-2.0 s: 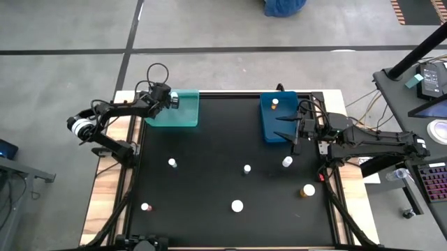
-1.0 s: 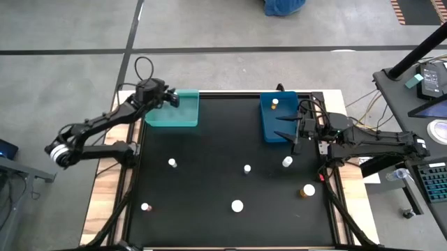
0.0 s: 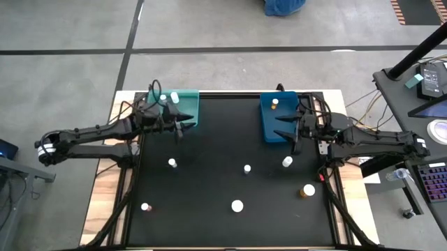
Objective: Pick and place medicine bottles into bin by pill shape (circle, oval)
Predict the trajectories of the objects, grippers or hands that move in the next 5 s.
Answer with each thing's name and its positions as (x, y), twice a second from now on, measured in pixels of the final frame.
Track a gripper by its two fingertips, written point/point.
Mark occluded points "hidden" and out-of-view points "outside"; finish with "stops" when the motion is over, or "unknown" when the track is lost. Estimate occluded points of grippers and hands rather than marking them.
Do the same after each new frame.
teal medicine bottle with white cap: (172, 163) (172, 163) (172, 163) (172, 163) hidden hidden hidden (188, 165) (203, 149) (206, 145) (206, 145)
left gripper: (194, 116)/(196, 124) (188, 127)/(187, 137) (182, 139)/(176, 152) (175, 154)/(167, 166) (174, 158)/(166, 171) (176, 159)/(168, 171) (181, 161)/(176, 169) (189, 161)/(186, 167) (203, 146)/(201, 152) (204, 142)/(203, 148) (204, 142)/(203, 148)
right gripper: (275, 118)/(273, 130) (271, 119)/(270, 132) (268, 119)/(267, 132) (269, 119)/(267, 132) (269, 119)/(267, 132) (269, 119)/(267, 132) (268, 118)/(266, 132) (266, 118)/(265, 132) (244, 121)/(243, 136) (218, 123)/(216, 137) (213, 131)/(213, 143)

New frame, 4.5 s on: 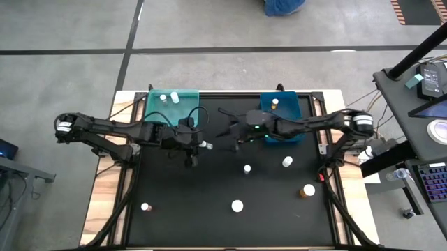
teal medicine bottle with white cap: (206, 145) (206, 145) (206, 145) (206, 145) (209, 143) (228, 129) (262, 106) (279, 102) hidden hidden (288, 109)
left gripper: (204, 142)/(203, 148) (204, 142)/(203, 148) (204, 142)/(203, 148) (204, 140)/(203, 149) (203, 136)/(201, 150) (201, 132)/(199, 148) stops
right gripper: (218, 123)/(216, 137) (213, 131)/(213, 143) (208, 140)/(211, 149) (208, 143)/(210, 149) (211, 141)/(212, 147) (230, 126)/(230, 133) (265, 104)/(262, 110) (284, 102)/(280, 108) (289, 106)/(284, 111) (286, 104)/(280, 112) (282, 102)/(277, 113)

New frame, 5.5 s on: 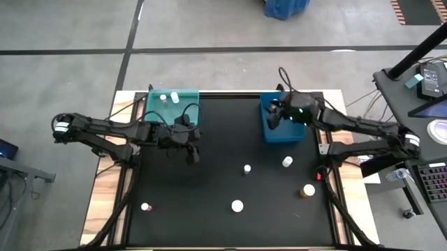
left gripper: (205, 133)/(200, 149) (210, 137)/(205, 153) (201, 142)/(193, 157) (185, 162)/(175, 175) (169, 183)/(157, 193) (153, 204)/(139, 211) (151, 205)/(142, 211) (150, 205)/(143, 211) (154, 204)/(147, 209) (169, 193)/(162, 198) (191, 170)/(186, 176)
right gripper: (270, 100)/(264, 109) (270, 99)/(265, 105) (269, 98)/(265, 104) (268, 99)/(264, 104) (268, 99)/(264, 104) (267, 100)/(263, 105) (267, 100)/(263, 105) (267, 100)/(263, 105) (267, 100)/(263, 105) (262, 104)/(258, 110) (247, 114)/(246, 123)

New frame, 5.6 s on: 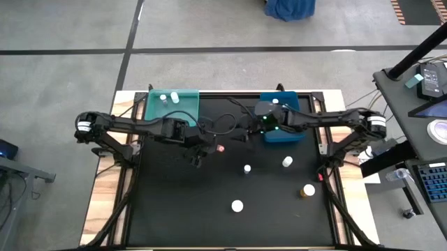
red medicine bottle with white cap: (218, 147) (219, 145) (220, 143) (220, 142) (221, 135) hidden hidden (285, 118) stops
left gripper: (217, 144)/(214, 150) (218, 142)/(215, 148) (219, 139)/(216, 145) (219, 137)/(215, 146) (213, 130)/(207, 146) (202, 132)/(197, 148) (197, 132)/(193, 147) (193, 131)/(189, 147) (193, 131)/(189, 147) (193, 131)/(190, 147) (197, 132)/(194, 148)
right gripper: (230, 125)/(230, 139) (220, 137)/(224, 149) (221, 139)/(223, 147) (221, 140)/(223, 146) (222, 132)/(224, 139) (257, 112)/(256, 118) (273, 114)/(269, 119) (288, 117)/(282, 121) (290, 114)/(280, 119) (282, 114)/(274, 124) (266, 127)/(264, 141)

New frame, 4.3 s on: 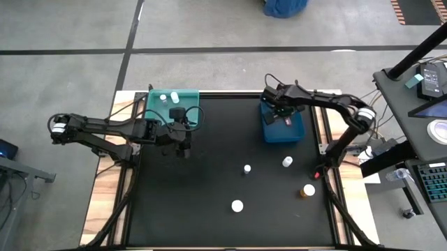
dark blue medicine bottle with white cap: (247, 169) (247, 169) (247, 169) (247, 169) (247, 169) (247, 169) (244, 166) (236, 158) (228, 151) stops
left gripper: (193, 131)/(189, 147) (195, 132)/(192, 148) (200, 132)/(197, 148) (202, 131)/(200, 147) (204, 130)/(202, 146) (205, 130)/(203, 146) (207, 131)/(204, 148) (209, 135)/(205, 151) (212, 139)/(207, 155) (219, 140)/(214, 156) (225, 141)/(221, 157)
right gripper: (291, 112)/(279, 119) (271, 119)/(267, 134) (259, 137)/(261, 152) (254, 152)/(257, 166) (250, 160)/(254, 172) (247, 164)/(251, 173) (242, 163)/(245, 170) (235, 155)/(237, 163) (228, 148)/(229, 155) stops

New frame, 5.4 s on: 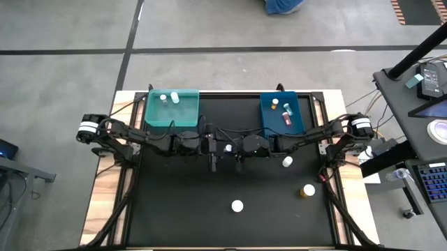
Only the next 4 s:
dark blue medicine bottle with white cap: (228, 149) (228, 149) (218, 130) (198, 108) (189, 99) stops
left gripper: (230, 142)/(227, 158) (229, 145)/(226, 154) (217, 127)/(218, 134) (195, 106)/(200, 111) (186, 99)/(192, 103) (185, 99)/(192, 103) (184, 100)/(193, 104) (183, 100)/(194, 105) (182, 97)/(193, 102)
right gripper: (228, 146)/(229, 153) (228, 142)/(230, 156) (235, 130)/(236, 146) (239, 117)/(237, 131) (242, 109)/(238, 122) stops

